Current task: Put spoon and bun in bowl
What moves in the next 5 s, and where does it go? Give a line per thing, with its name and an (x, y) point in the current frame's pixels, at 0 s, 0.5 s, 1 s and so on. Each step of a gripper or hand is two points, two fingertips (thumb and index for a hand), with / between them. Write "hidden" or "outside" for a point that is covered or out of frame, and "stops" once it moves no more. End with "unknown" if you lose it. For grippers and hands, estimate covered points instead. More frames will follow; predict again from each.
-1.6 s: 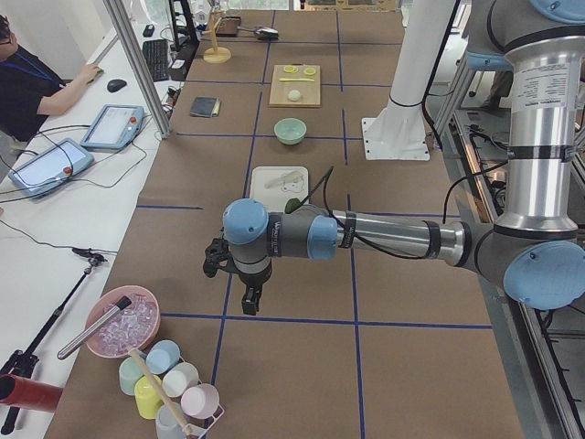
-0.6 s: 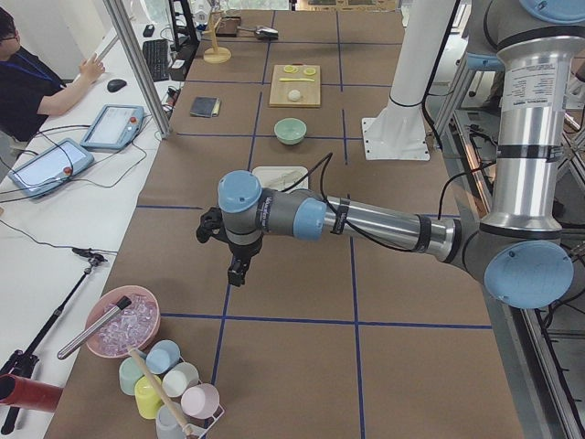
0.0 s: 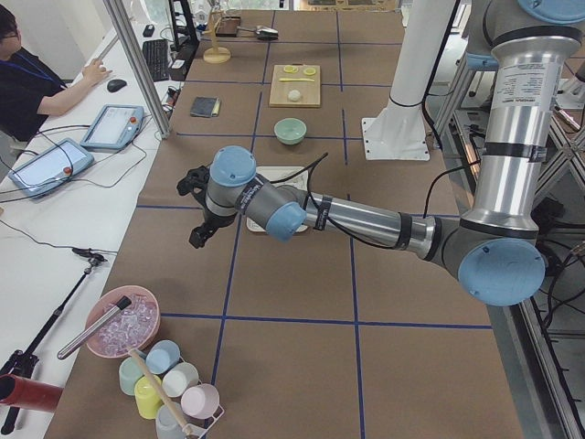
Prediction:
white spoon: (282, 178) hidden hidden (282, 178) (282, 178) (284, 178) (286, 177) (286, 173) (275, 149) (278, 135) (282, 133)
person's hand: (94, 62)/(102, 60) (92, 62)/(101, 61) (90, 61)/(101, 61) (88, 67)/(97, 69) (92, 70)/(101, 75) (91, 68)/(100, 71) (90, 65)/(98, 67) stops
robot's left gripper: (202, 244)/(226, 224) (199, 205)/(221, 186) (228, 183)/(242, 164) (257, 189)/(260, 171) (271, 190)/(269, 176) (277, 190)/(276, 179) (277, 185)/(277, 182) (276, 178)/(276, 175) (272, 151)/(271, 148) (276, 135)/(274, 132) (279, 137)/(275, 128)

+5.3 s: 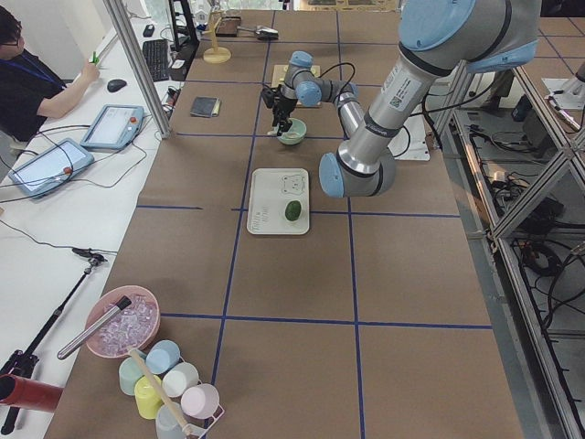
white bun: hidden hidden hidden (294, 95) (294, 95) (294, 95) (294, 95) (294, 95) (295, 93) (295, 98) (293, 112)
green-handled tool: (95, 59) (96, 59) (97, 59) (97, 59) (97, 59) (98, 59) (99, 60) (101, 61) (104, 64) stops
person's hand: (88, 61)/(96, 64) (89, 61)/(97, 64) (90, 61)/(97, 63) (90, 60)/(97, 63) (90, 60)/(98, 63) (90, 60)/(98, 63) (90, 60)/(98, 63) (90, 61)/(98, 64) (94, 66)/(103, 69) (96, 69)/(105, 72) (97, 69)/(106, 73)
robot's left gripper: (280, 138)/(279, 124) (255, 143)/(264, 130) (214, 191)/(232, 174) (217, 282)/(233, 255) (243, 317)/(255, 285) stops
robot's right gripper: outside outside (276, 8)/(272, 3) (277, 29)/(275, 23) (287, 55)/(285, 45) (287, 77)/(284, 66) (290, 85)/(288, 77) (293, 84)/(292, 84) (293, 83)/(293, 83) (294, 80)/(294, 80) (288, 97)/(288, 96)

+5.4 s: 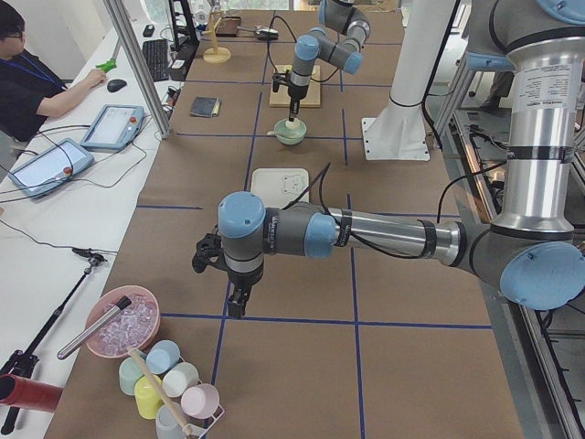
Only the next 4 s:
robot's right gripper: (289, 114)/(289, 113) (290, 118)/(290, 108) (270, 91)/(269, 78) (256, 42)/(252, 31) (266, 1)/outside outside outside stops

